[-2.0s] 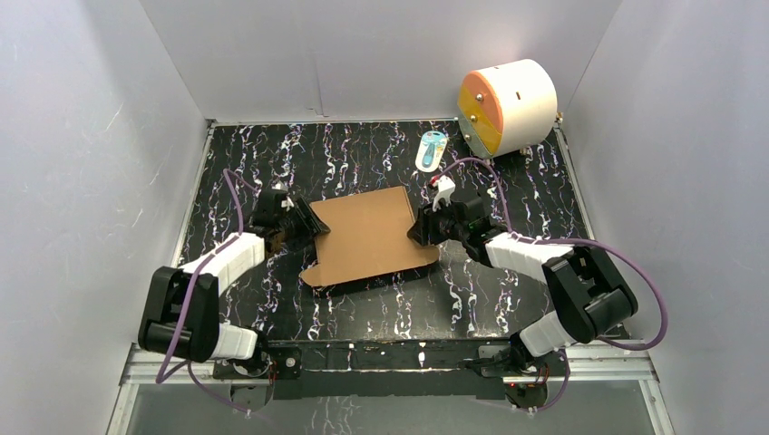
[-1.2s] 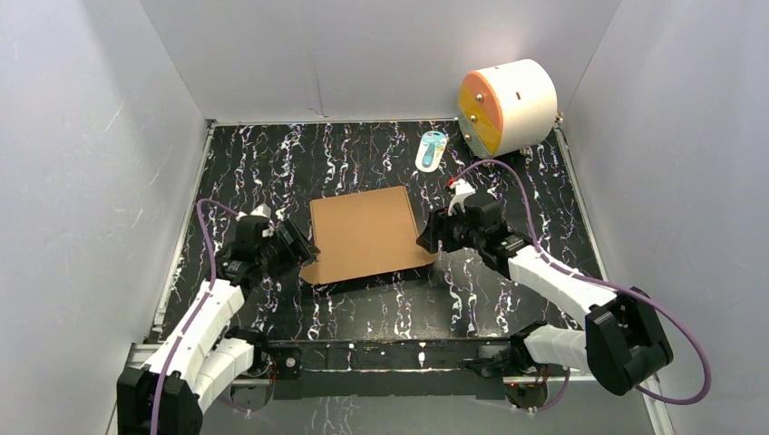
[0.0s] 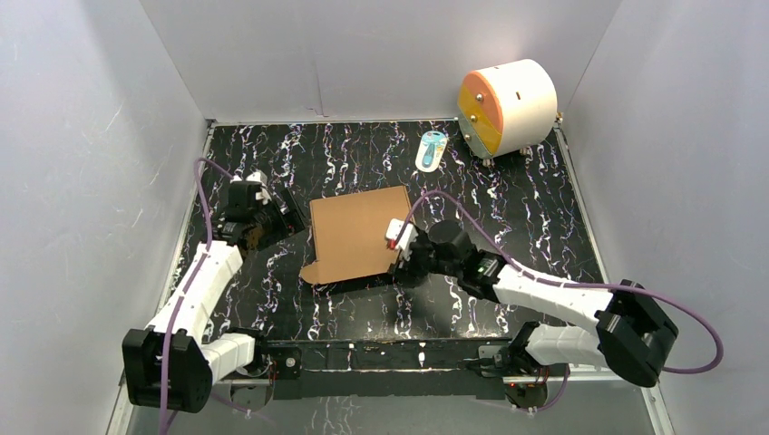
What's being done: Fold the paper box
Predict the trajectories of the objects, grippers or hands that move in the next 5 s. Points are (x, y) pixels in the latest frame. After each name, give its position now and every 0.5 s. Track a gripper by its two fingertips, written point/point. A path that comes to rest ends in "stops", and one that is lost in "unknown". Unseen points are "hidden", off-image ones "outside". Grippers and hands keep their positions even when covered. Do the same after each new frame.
robot's left gripper: (280, 237)/(309, 223) (263, 235)/(293, 222) (271, 237)/(300, 225) (275, 238)/(303, 225) (270, 210)/(299, 197) (259, 209)/(291, 198) (266, 215)/(298, 209) (269, 210)/(301, 210) (278, 211)/(306, 214) (298, 219)/(308, 220) (309, 221)/(311, 221)
robot's right gripper: (387, 270)/(397, 243) (377, 288)/(371, 264) (373, 270)/(370, 260) (370, 260)/(370, 260) (361, 250)/(361, 250) (369, 225)/(369, 225) (370, 213)/(370, 205) (396, 202)/(406, 176) (429, 196)/(442, 181) (429, 199)/(432, 196) (427, 199)/(427, 199)

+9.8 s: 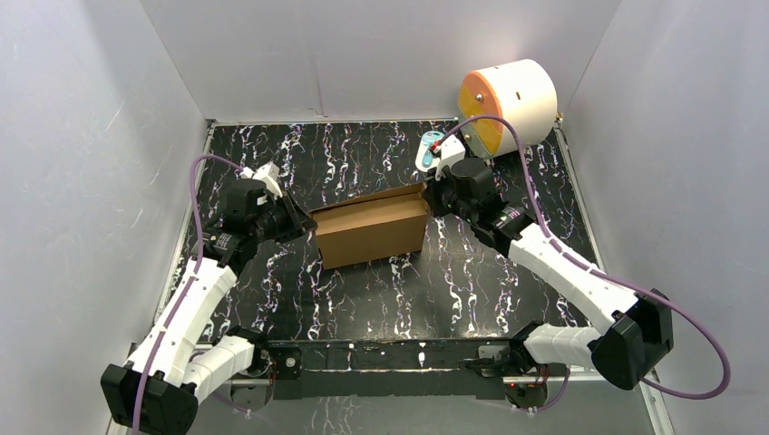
robot's left gripper: (313, 225)/(316, 223) (312, 224)/(315, 223) (311, 223)/(315, 221) (307, 232)/(319, 226) (291, 227)/(318, 212) (291, 214)/(318, 195) (303, 213)/(322, 199) (318, 213)/(321, 210) (316, 218)/(320, 215) (313, 226)/(321, 220) (317, 226)/(324, 221)
robot's right gripper: (424, 194)/(424, 194) (424, 194)/(424, 194) (423, 194)/(423, 194) (421, 207)/(425, 205) (414, 218)/(438, 207) (418, 194)/(443, 187) (420, 194)/(439, 191) (419, 201)/(435, 198) (419, 205)/(433, 203) (419, 206)/(431, 205) (428, 210)/(437, 210)

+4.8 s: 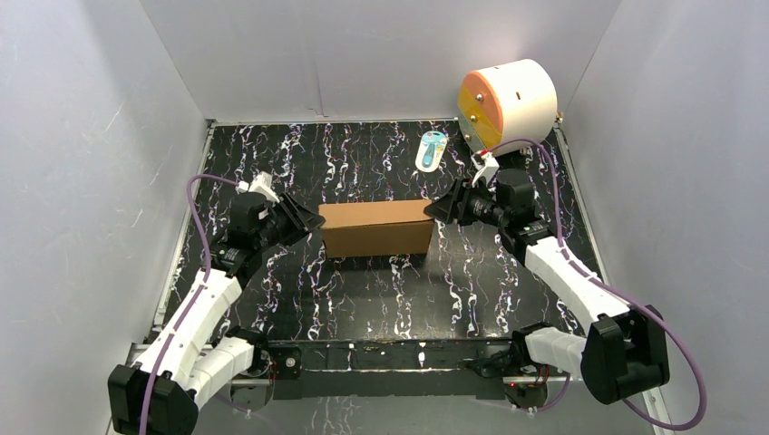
robot's left gripper: (315, 226)/(323, 221) (319, 226)/(326, 221) (321, 224)/(327, 218) (320, 229)/(323, 223) (317, 229)/(320, 222) (317, 235)/(321, 228) (318, 234)/(321, 228) (304, 229)/(314, 220) (289, 191)/(311, 188) (343, 186)/(367, 206) (371, 196)/(385, 227)
robot's right gripper: (426, 208)/(438, 208) (432, 214)/(438, 214) (431, 213)/(437, 212) (424, 209)/(430, 207) (423, 206)/(428, 204) (427, 214)/(431, 212) (427, 215)/(430, 213) (428, 210)/(434, 207) (436, 197)/(452, 184) (446, 209)/(467, 189) (448, 215)/(471, 197)

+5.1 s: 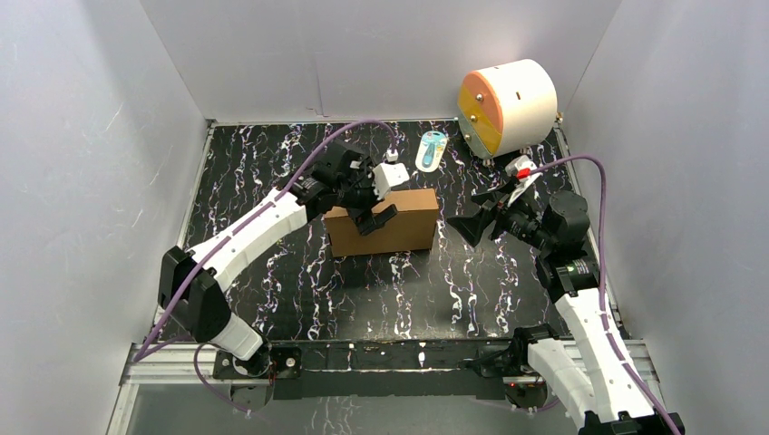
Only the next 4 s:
robot's left gripper: (370, 193)/(383, 225) (368, 188)/(381, 222) (377, 199)/(385, 225) (372, 192)/(378, 217) (370, 208)/(373, 232) (379, 226)/(384, 260) (382, 221)/(399, 255) (300, 194)/(334, 197) (229, 213)/(267, 203)
robot's right gripper: (448, 216)/(471, 197) (448, 217)/(470, 197) (449, 219)/(471, 197) (450, 219)/(473, 197) (453, 223)/(477, 200) (454, 223)/(478, 200) (458, 222)/(484, 201) (473, 215)/(505, 201) (505, 210)/(544, 205)

